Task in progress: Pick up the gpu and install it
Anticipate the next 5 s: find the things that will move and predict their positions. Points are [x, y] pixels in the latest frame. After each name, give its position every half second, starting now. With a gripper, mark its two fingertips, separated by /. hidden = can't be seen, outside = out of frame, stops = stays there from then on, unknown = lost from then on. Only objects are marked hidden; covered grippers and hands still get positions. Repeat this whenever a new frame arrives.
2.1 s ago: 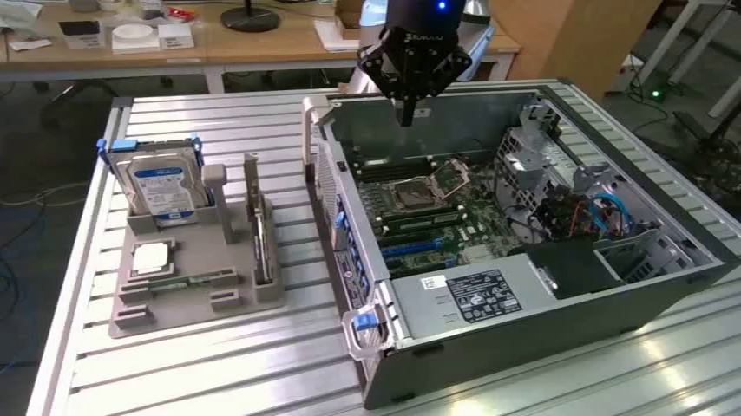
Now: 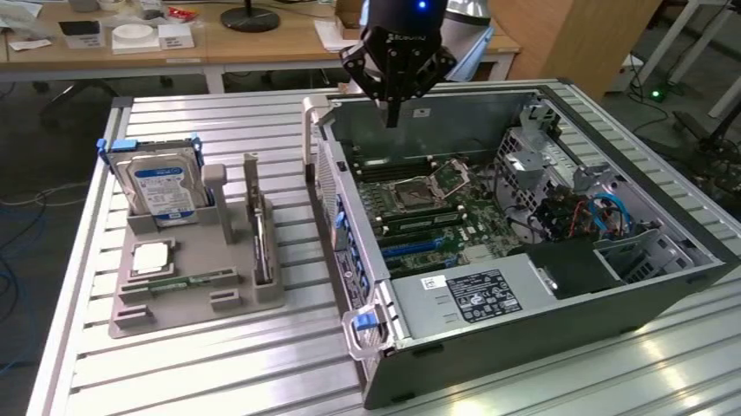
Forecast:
gripper: [389, 123]/[388, 123] [385, 123]/[385, 123] [382, 123]/[382, 123] [379, 123]/[379, 123] [376, 124]/[376, 124] [374, 124]/[373, 124] [371, 124]/[370, 124] [367, 124]/[367, 124] [363, 125]/[363, 125] [358, 125]/[357, 125] [351, 126]/[351, 126]

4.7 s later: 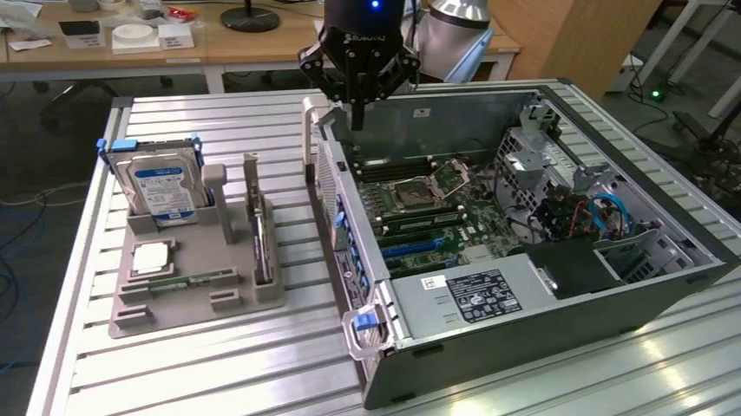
gripper: [355, 125]/[354, 126] [349, 126]/[348, 126] [343, 127]/[342, 127] [336, 127]/[335, 127] [328, 128]/[328, 128] [321, 128]/[320, 128] [313, 129]/[313, 129] [305, 130]/[305, 130] [298, 130]/[297, 130] [290, 131]/[290, 131] [283, 132]/[282, 132]

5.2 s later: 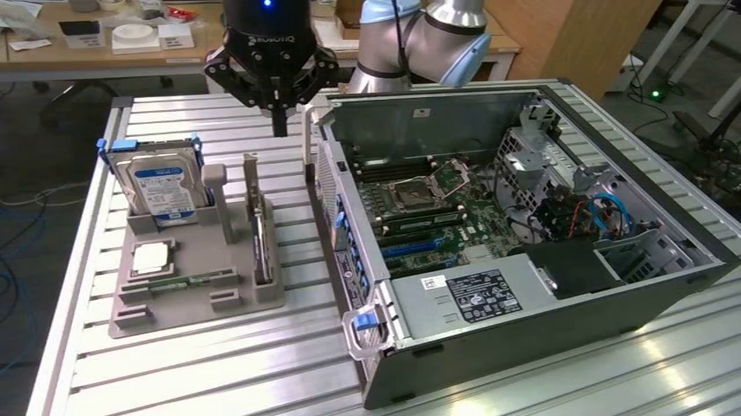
gripper: [280, 132]/[280, 132] [274, 132]/[273, 133] [268, 133]/[267, 133] [261, 134]/[260, 134] [253, 134]/[253, 134] [245, 135]/[244, 135] [236, 136]/[236, 136] [234, 136]/[234, 136] [234, 136]/[234, 136] [235, 136]/[233, 136] [244, 136]/[224, 137]

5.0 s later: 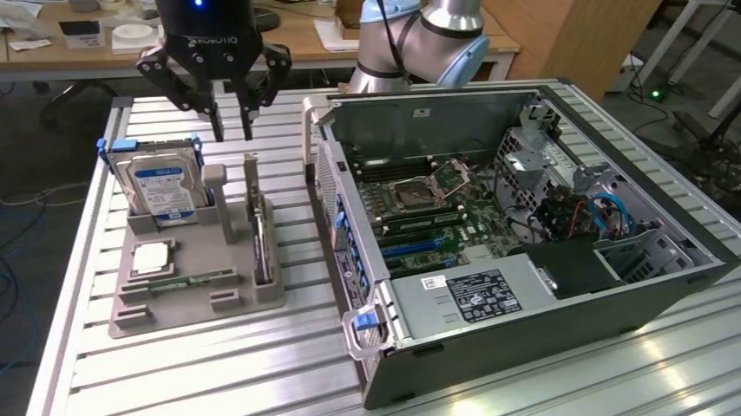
gripper: [244, 136]/[224, 137] [254, 134]/[213, 136] [257, 133]/[210, 136] [257, 137]/[210, 141] [258, 144]/[211, 148] [259, 152]/[213, 156] [260, 160]/[214, 165] [261, 166]/[216, 170] [261, 171]/[217, 176] [262, 177]/[218, 181] [263, 182]/[219, 186]

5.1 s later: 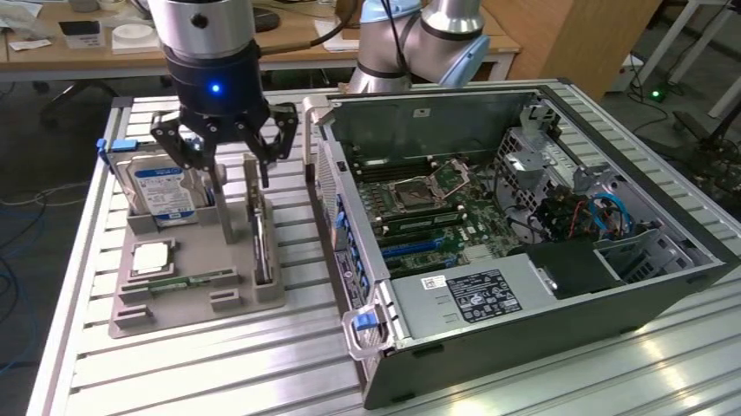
gripper: [263, 183]/[220, 187] [263, 187]/[220, 192] [263, 193]/[220, 197] [263, 198]/[221, 202] [264, 203]/[223, 207] [265, 205]/[224, 210] [267, 207]/[226, 212] [270, 209]/[229, 214] [273, 212]/[228, 217] [276, 215]/[227, 221] [277, 220]/[228, 226]

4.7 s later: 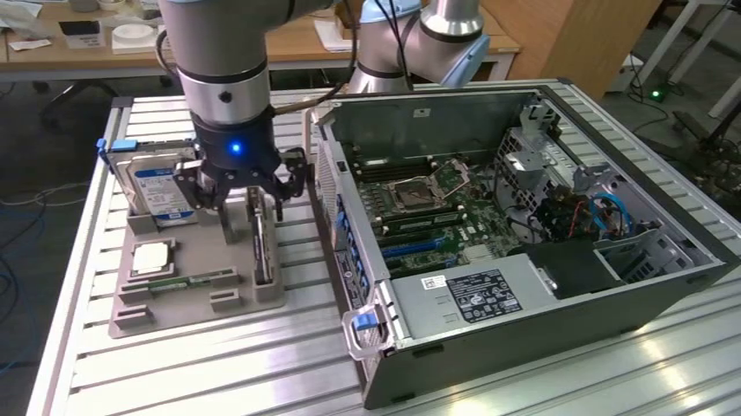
gripper: [277, 217]/[227, 223] [277, 222]/[228, 228] [278, 226]/[229, 232] [278, 227]/[230, 233] [278, 230]/[231, 236] [278, 235]/[233, 240] [279, 239]/[234, 244] stops

